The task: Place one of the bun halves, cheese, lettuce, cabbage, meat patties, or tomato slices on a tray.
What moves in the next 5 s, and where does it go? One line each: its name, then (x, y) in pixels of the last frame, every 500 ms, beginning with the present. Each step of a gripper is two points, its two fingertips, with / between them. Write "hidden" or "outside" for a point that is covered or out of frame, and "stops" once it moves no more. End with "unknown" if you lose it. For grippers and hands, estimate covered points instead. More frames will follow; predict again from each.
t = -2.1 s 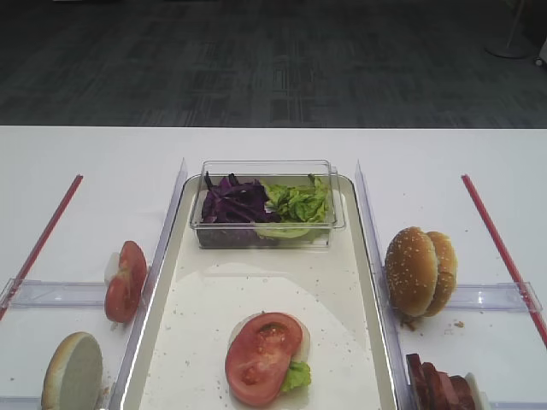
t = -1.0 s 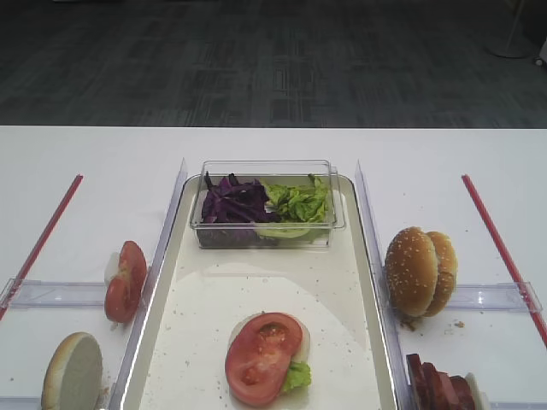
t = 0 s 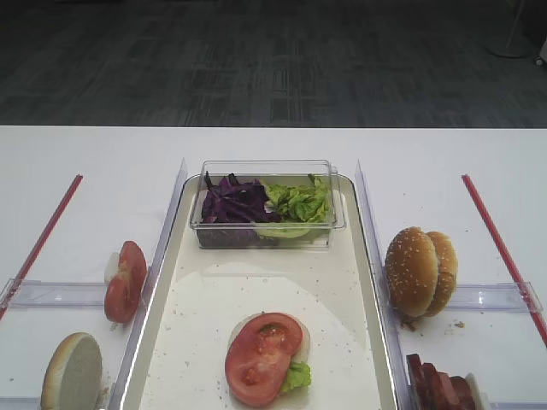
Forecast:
robot's right gripper: outside outside outside outside outside (512, 368)/outside (442, 375)/(515, 376) (371, 377)/(444, 373) (356, 373)/(428, 374) (360, 390)/(421, 388) (374, 392)/(425, 388)

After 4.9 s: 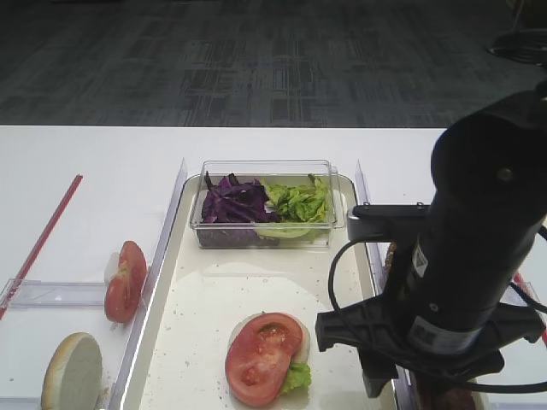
round reddish meat slice: (418, 384) (421, 385) (423, 386) (424, 385) (428, 375) (434, 358) (441, 350) (433, 326) (436, 321) (413, 317) (372, 315)
robot's right gripper: (370, 392)/(424, 388) (391, 391)/(421, 388) (410, 390)/(423, 389) (412, 391)/(425, 389) (420, 378)/(434, 376) (422, 347)/(437, 345) (432, 339)/(445, 337) (421, 316)/(434, 315) (426, 310)/(439, 307) (438, 313)/(451, 312) (374, 307)/(386, 306)

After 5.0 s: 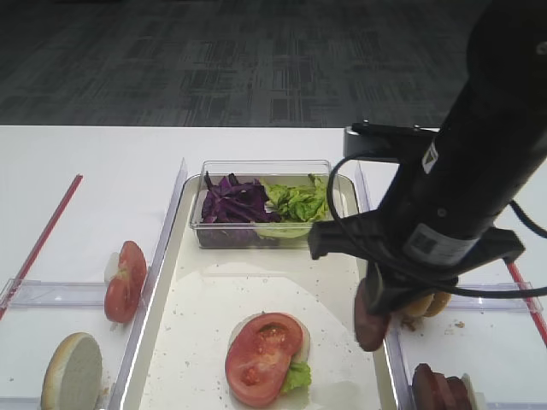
round reddish meat slice: (372, 315) (331, 323) (290, 330) (249, 337) (252, 350) (254, 351) (262, 355) stops
robot's right gripper: (374, 307)/(386, 306) (252, 279)/(262, 281) (251, 299)/(261, 301) (247, 327)/(257, 328) (249, 342)/(259, 343) (249, 340)/(259, 342) (232, 338)/(282, 343) (241, 343)/(297, 347) (239, 336)/(296, 340) (231, 292)/(290, 299) (232, 265)/(291, 273)

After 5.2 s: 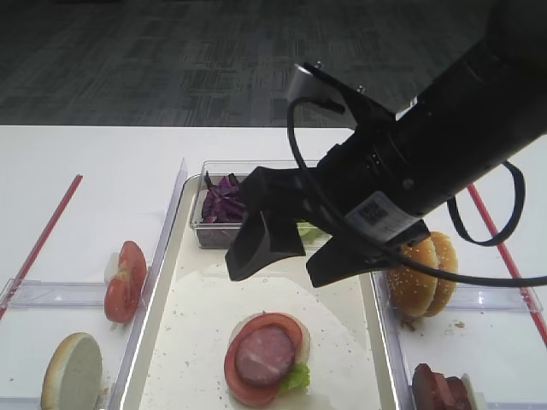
robot's right gripper: (236, 266)/(295, 272) (281, 256)/(334, 246) (317, 250)/(364, 225) (325, 239)/(373, 215) (409, 214)/(463, 202) (524, 205)/outside (525, 222)/outside outside outside outside (513, 235)/outside

